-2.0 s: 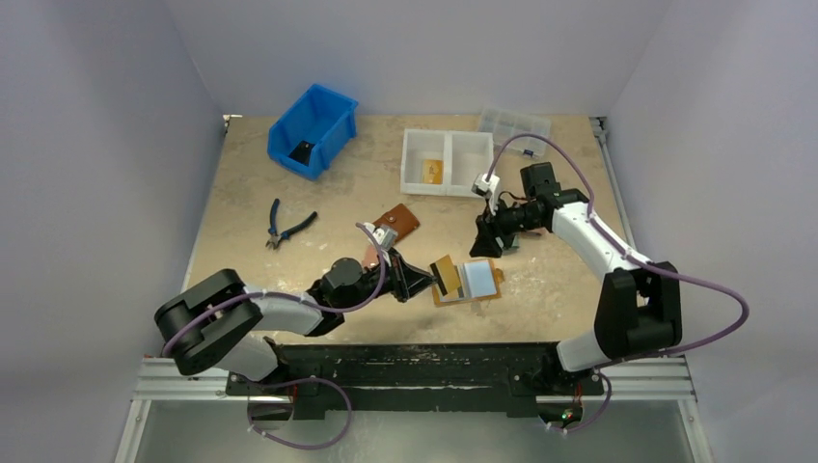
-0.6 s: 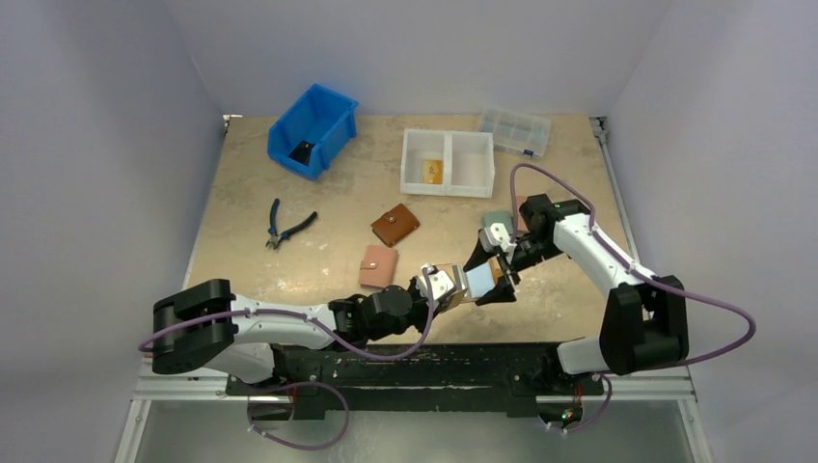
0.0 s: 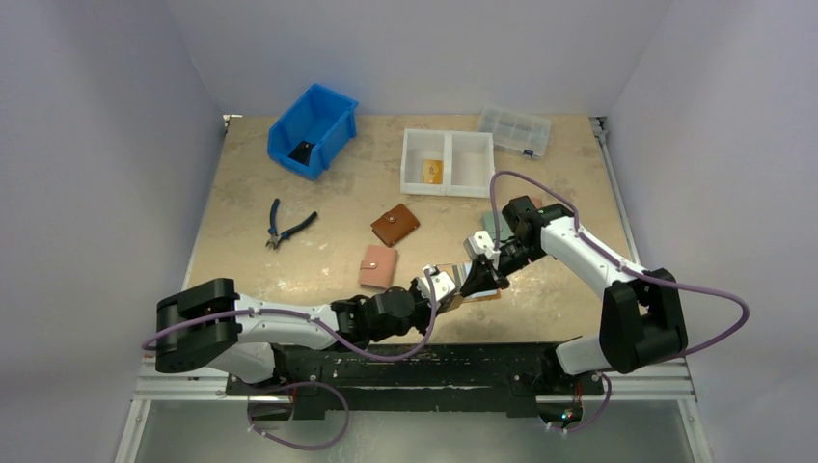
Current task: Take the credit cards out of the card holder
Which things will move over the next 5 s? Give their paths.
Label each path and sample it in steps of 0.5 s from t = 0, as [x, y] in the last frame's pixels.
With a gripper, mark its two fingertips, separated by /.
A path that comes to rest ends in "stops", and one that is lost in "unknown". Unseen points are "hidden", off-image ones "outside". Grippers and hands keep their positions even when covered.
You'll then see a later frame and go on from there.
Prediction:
gold credit card: [451, 295] [452, 295] [457, 288] [457, 282] [457, 278] [458, 278] [453, 280] [450, 259] [438, 216] [421, 177] [418, 167]
robot's left gripper: [447, 302]/[448, 303] [421, 275]/[445, 292] [419, 279]/[432, 271] [438, 294]/[440, 271] [449, 301]/[451, 274] [457, 287]/[457, 276] [454, 282]/[454, 281] [442, 269]/[442, 269] [424, 201]/[424, 202] [417, 174]/[418, 174] [415, 165]/[416, 165]
robot's right gripper: [460, 293]/[460, 293] [462, 288]/[462, 288] [467, 279]/[467, 279] [467, 274]/[467, 274] [470, 274]/[470, 274] [468, 282]/[468, 282] [476, 311]/[463, 274] [479, 302]/[468, 261] [479, 296]/[470, 255] [480, 292]/[473, 252] [480, 290]/[475, 250]

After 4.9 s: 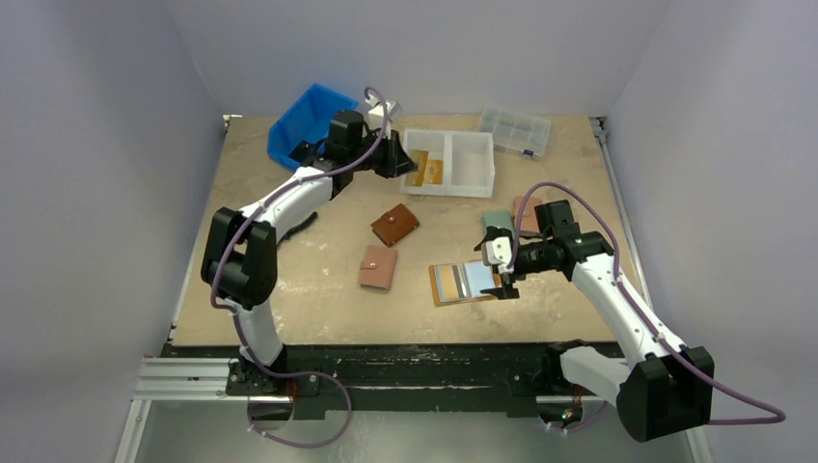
robot's left gripper: [415, 166]/[416, 167] [418, 158]/[419, 159] [423, 151]/[426, 151] [408, 135]/[424, 137] [346, 146]/[379, 146] [380, 248]/[402, 249] [404, 277]/[423, 282] [411, 286]/[429, 289] [420, 293]/[431, 293] [431, 290]/[441, 289] [436, 293]/[445, 293]
robot's right gripper: [481, 290]/[475, 250] [480, 290]/[475, 250] [480, 290]/[475, 250] [480, 290]/[475, 250] [480, 291]/[474, 251] [480, 293]/[474, 253] [480, 293]/[475, 254] [472, 298]/[466, 260] [468, 295]/[466, 266] [466, 282]/[466, 274] [466, 280]/[467, 275]

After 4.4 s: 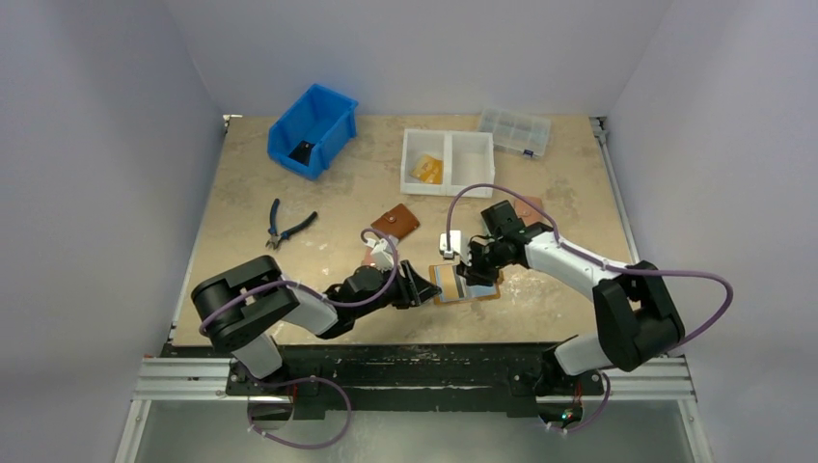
robot's left gripper: [430, 290]/[440, 289] [435, 294]/[444, 293] [439, 293]/[448, 293] [443, 293]/[452, 292] [450, 295]/[459, 295] [448, 290]/[456, 289] [446, 290]/[455, 289] [447, 288]/[455, 287] [450, 281]/[458, 280] [447, 271]/[456, 272] [443, 274]/[456, 273]

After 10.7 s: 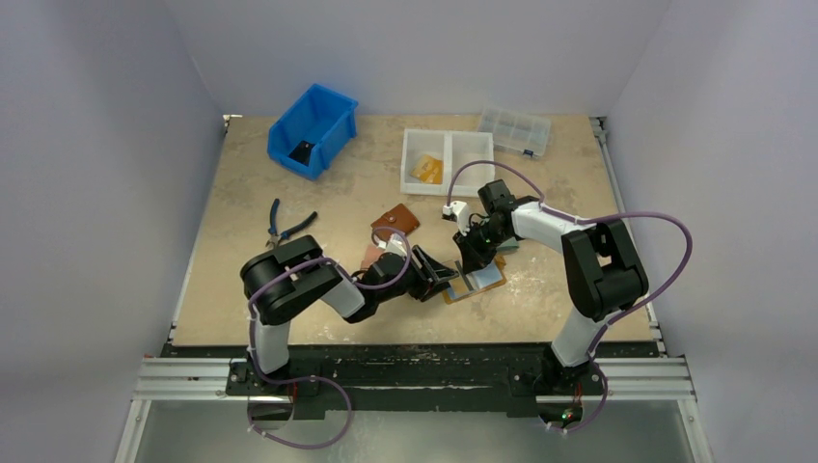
open tan card holder: [473, 279] [473, 279] [473, 279] [467, 276] [460, 269] stops
gold credit card: [456, 283] [456, 283] [456, 283] [450, 279] [445, 270] stops
robot's left gripper: [448, 283]/[457, 273] [451, 281]/[458, 272] [455, 278]/[457, 276] [450, 274]/[451, 273] [437, 271]/[438, 271] [443, 267]/[444, 267] stops

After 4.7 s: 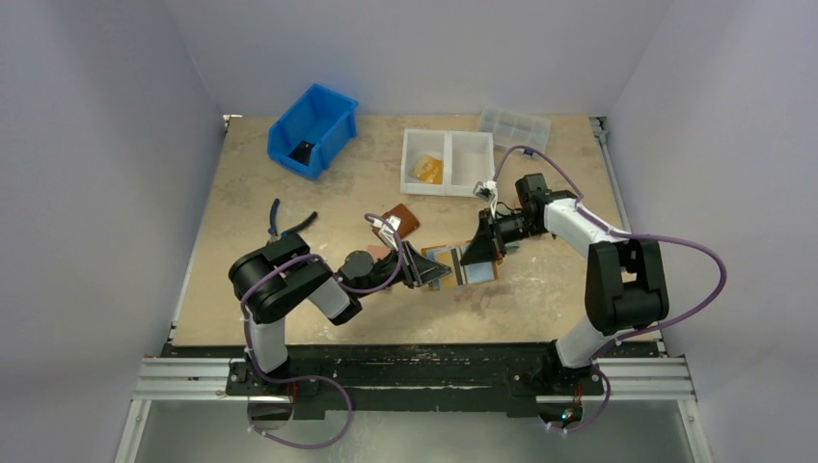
open tan card holder: [460, 265] [458, 266] [456, 269] [457, 268] [460, 266] [456, 266] [452, 272] [451, 279] [453, 276] [467, 284] [467, 283]
gold credit card: [449, 266] [449, 267] [449, 269] [450, 268] [452, 266] [455, 265] [459, 261] [462, 257] [466, 253] [471, 251] [473, 250]
robot's left gripper: [448, 268]/[450, 268] [445, 267]/[446, 267] [445, 268]/[446, 268] [448, 266]/[449, 266] [448, 266]/[450, 266] [443, 265]/[444, 265] [435, 271]/[436, 271] [437, 275]/[438, 274] [447, 269]/[452, 268] [464, 270]/[471, 270] [452, 268]/[460, 268]
robot's right gripper: [460, 261]/[460, 261] [463, 259]/[463, 259] [464, 259]/[465, 256] [460, 265]/[461, 260] [461, 263]/[461, 263] [463, 261]/[463, 261] [468, 257]/[468, 257] [471, 254]/[471, 254] [475, 251]/[475, 251] [479, 248]/[479, 247] [483, 247]/[483, 247]

